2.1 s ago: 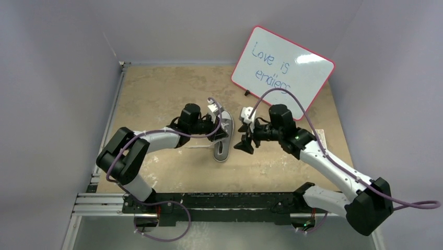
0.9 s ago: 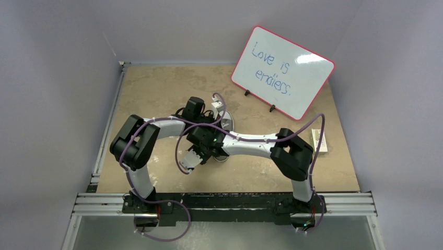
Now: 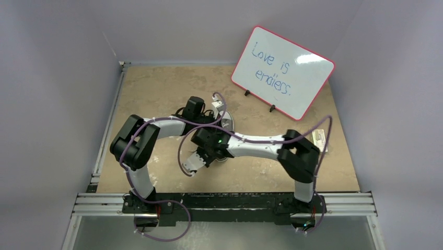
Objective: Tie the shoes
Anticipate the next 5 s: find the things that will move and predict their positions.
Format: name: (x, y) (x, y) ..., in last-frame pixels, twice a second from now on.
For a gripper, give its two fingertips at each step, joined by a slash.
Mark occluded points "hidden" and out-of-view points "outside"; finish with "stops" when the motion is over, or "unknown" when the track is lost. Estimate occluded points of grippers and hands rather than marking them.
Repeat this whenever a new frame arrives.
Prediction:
robot's left gripper: (228, 136)/(228, 136) (225, 133)/(226, 133) (224, 131)/(225, 131) (222, 129)/(223, 129) (220, 128)/(221, 128) (220, 130)/(220, 130) (219, 130)/(220, 131) (219, 130)/(220, 130) (219, 129)/(220, 129) (226, 132)/(226, 132) (228, 133)/(228, 133)
robot's right gripper: (208, 149)/(208, 149) (213, 164)/(213, 164) (223, 149)/(223, 149) (224, 159)/(224, 159) (232, 166)/(233, 165) (226, 140)/(231, 136) (222, 143)/(225, 140) (221, 145)/(223, 143) (222, 142)/(222, 142) (227, 145)/(227, 145) (231, 148)/(231, 148)

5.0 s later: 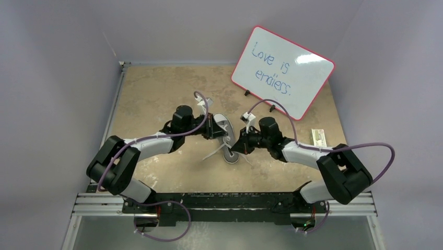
robot's left gripper: (227, 133)/(228, 134) (219, 143)/(220, 143) (217, 146)/(217, 146) (211, 149)/(214, 150) (210, 130)/(218, 132) (221, 132)/(226, 134) (221, 138)/(223, 138) stops
robot's right gripper: (231, 148)/(231, 148) (230, 149)/(230, 149) (230, 146)/(230, 146) (228, 146)/(228, 146) (228, 146)/(228, 146) (227, 146)/(227, 146) (227, 145)/(227, 145) (227, 143)/(227, 143) (226, 143)/(226, 143) (228, 135)/(230, 134) (225, 138)/(227, 137)

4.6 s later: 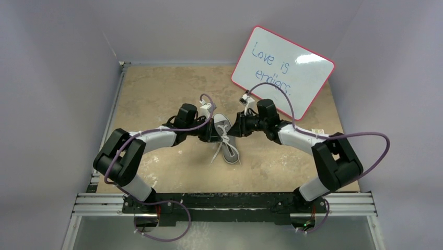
robot's left gripper: (222, 140)/(222, 140) (222, 139)/(223, 139) (223, 136)/(224, 136) (224, 134)/(225, 134) (225, 135)/(226, 135) (225, 135)/(225, 135) (227, 134)/(227, 134) stops
robot's right gripper: (227, 133)/(230, 132) (225, 138)/(226, 137) (225, 137)/(225, 137) (223, 136)/(223, 136) (222, 139)/(223, 139) (222, 141)/(222, 141) (221, 142)/(223, 139) (232, 132)/(236, 129) (233, 129)/(233, 129) (230, 134)/(230, 134) (230, 135)/(231, 133)

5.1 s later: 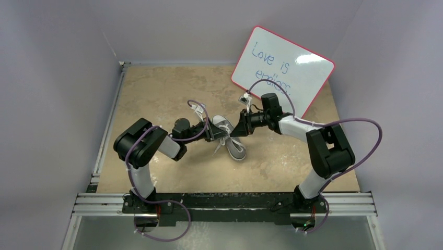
robot's left gripper: (229, 133)/(229, 133) (229, 133)/(229, 133) (227, 133)/(228, 133) (222, 135)/(225, 135) (222, 142)/(222, 142) (221, 149)/(222, 149) (221, 152)/(221, 152) (219, 153)/(220, 154) (219, 154)/(219, 154) (218, 157)/(218, 157) (219, 159)/(219, 159)
robot's right gripper: (229, 135)/(231, 134) (228, 136)/(229, 135) (228, 134)/(228, 134) (230, 133)/(230, 133) (231, 133)/(231, 133) (234, 135)/(234, 135) (235, 133)/(235, 133) (236, 138)/(236, 138) (237, 133)/(237, 133) (236, 127)/(236, 127) (239, 125)/(239, 125)

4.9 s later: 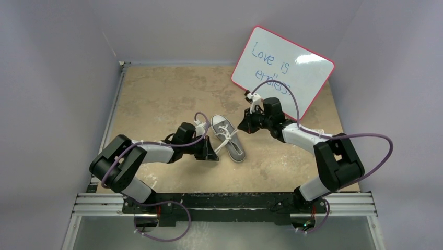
robot's left gripper: (219, 159)/(219, 159) (218, 161)/(218, 161) (219, 157)/(219, 157) (220, 142)/(220, 142) (222, 144)/(222, 144) stops
robot's right gripper: (238, 126)/(238, 126) (240, 125)/(240, 125) (237, 121)/(237, 121) (239, 131)/(245, 120) (229, 151)/(226, 139) (226, 148)/(223, 139) (223, 149)/(223, 149) (220, 158)/(220, 158) (230, 146)/(230, 136) (237, 138)/(240, 127) (236, 135)/(234, 122)

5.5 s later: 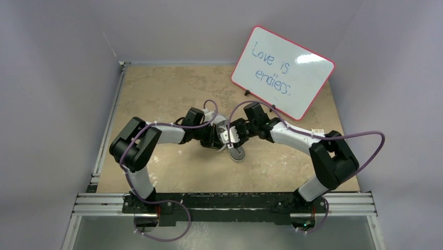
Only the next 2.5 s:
robot's left gripper: (223, 148)/(223, 148) (221, 152)/(221, 152) (219, 155)/(219, 155) (216, 157)/(216, 157) (196, 141)/(206, 140) (155, 60)/(174, 56)
robot's right gripper: (231, 138)/(228, 128) (233, 132)/(233, 132) (240, 133)/(240, 133) (239, 132)/(239, 132) (244, 129)/(254, 112) (281, 91)/(306, 88)

